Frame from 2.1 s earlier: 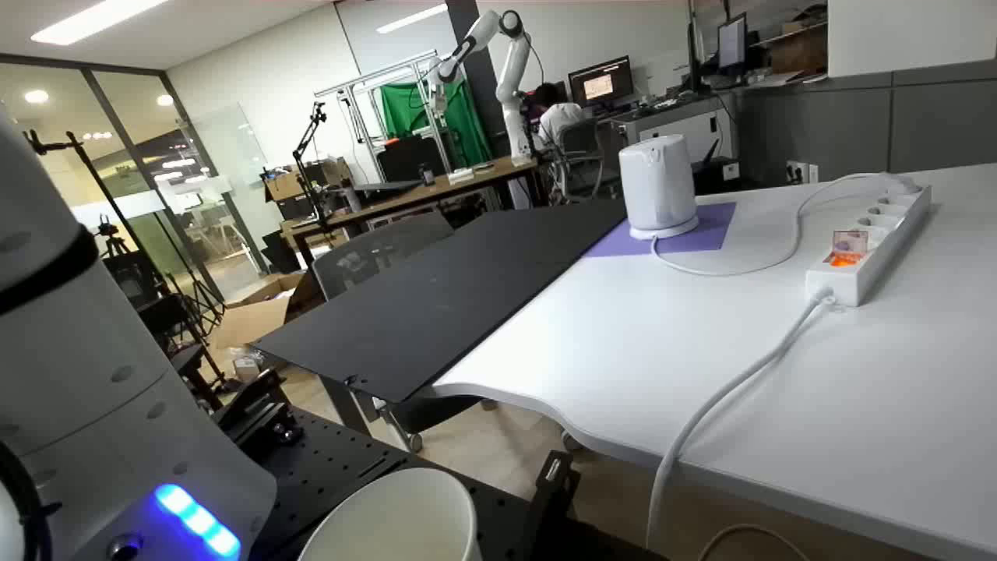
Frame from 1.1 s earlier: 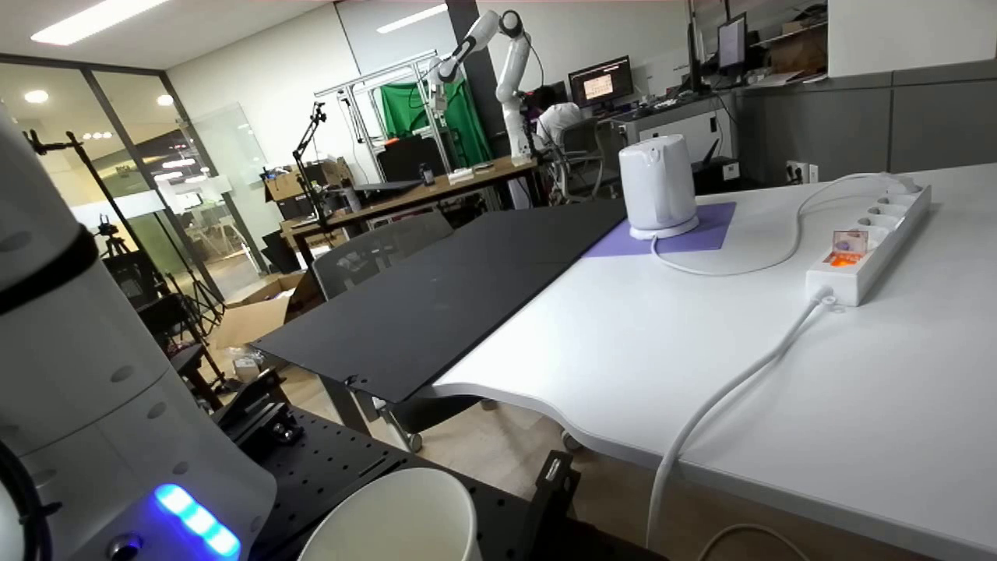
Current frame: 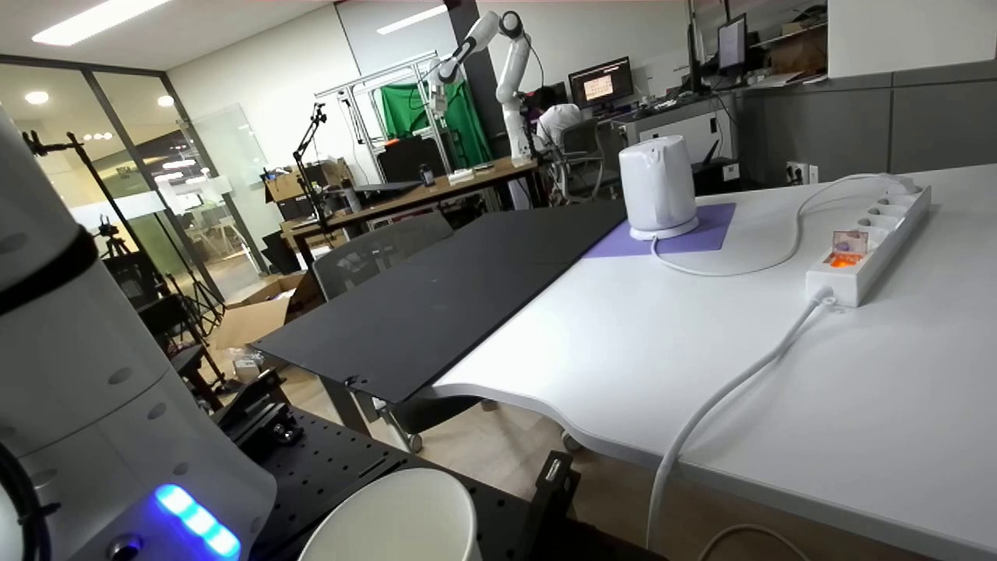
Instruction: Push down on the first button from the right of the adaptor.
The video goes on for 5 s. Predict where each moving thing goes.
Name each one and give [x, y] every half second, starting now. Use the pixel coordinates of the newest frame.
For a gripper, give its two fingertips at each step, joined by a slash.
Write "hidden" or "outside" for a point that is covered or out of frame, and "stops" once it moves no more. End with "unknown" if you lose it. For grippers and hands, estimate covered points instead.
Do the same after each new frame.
gripper: outside/[462, 4] [611, 38]/[578, 54] [649, 88]/[648, 88] [665, 104]/[664, 104] [665, 105]/[664, 105] [702, 137]/[701, 137] [757, 204]/[756, 204] [819, 228]/[818, 228] [833, 236]/[832, 236] [828, 245]/[827, 245] [819, 261]/[819, 261]

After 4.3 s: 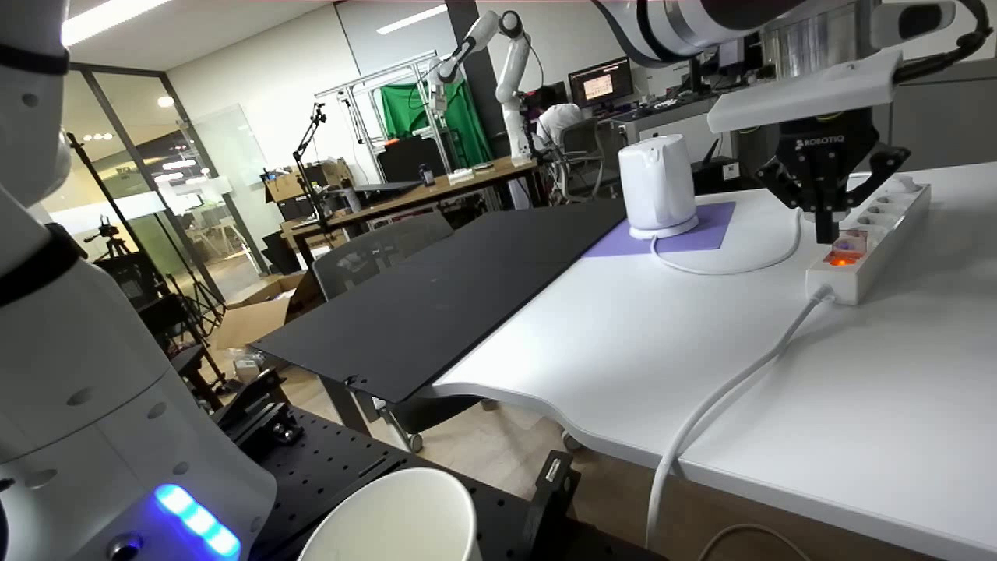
gripper: [831, 239]/[830, 239] [820, 258]/[819, 258] [823, 262]/[822, 262] [830, 257]/[829, 257] [843, 260]/[842, 260] [845, 260]/[844, 260] [840, 259]/[839, 259] [843, 254]/[842, 254] [840, 250]/[839, 250] [812, 227]/[812, 227] [797, 188]/[797, 188]

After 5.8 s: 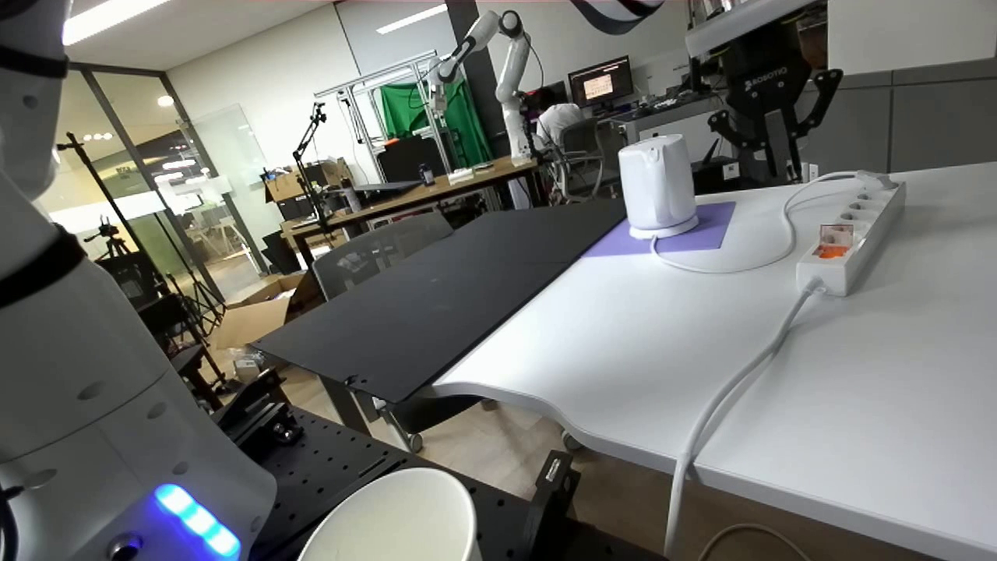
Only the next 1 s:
gripper: [797, 171]/[779, 176] [820, 155]/[758, 174] [831, 146]/[747, 172]

